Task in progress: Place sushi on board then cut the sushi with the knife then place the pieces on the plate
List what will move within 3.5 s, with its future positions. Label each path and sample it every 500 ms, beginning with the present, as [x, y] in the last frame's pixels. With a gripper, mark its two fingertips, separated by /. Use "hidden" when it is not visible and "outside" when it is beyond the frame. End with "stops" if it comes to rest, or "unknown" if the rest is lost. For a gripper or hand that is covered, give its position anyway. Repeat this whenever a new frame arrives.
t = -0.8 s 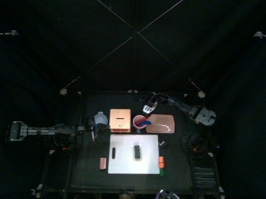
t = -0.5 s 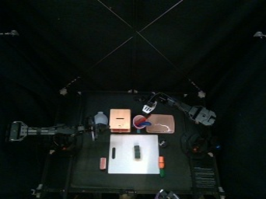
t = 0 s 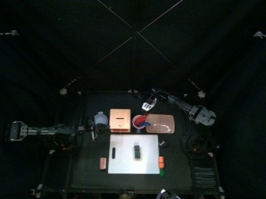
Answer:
red plastic knife: [143, 117] [145, 114] [150, 111] [148, 119] [146, 131] [143, 138] [141, 140] [140, 140]
robot's left gripper: [108, 126]/[108, 126] [108, 126]/[108, 126] [108, 126]/[108, 126] [108, 125]/[108, 126] [110, 127]/[109, 135] [115, 134]/[114, 145] [123, 135]/[122, 146] [126, 134]/[125, 144]
robot's right gripper: [147, 115]/[148, 114] [149, 112]/[150, 111] [153, 109]/[153, 108] [154, 120]/[154, 119] [155, 132]/[155, 131] [150, 141]/[150, 140] stops

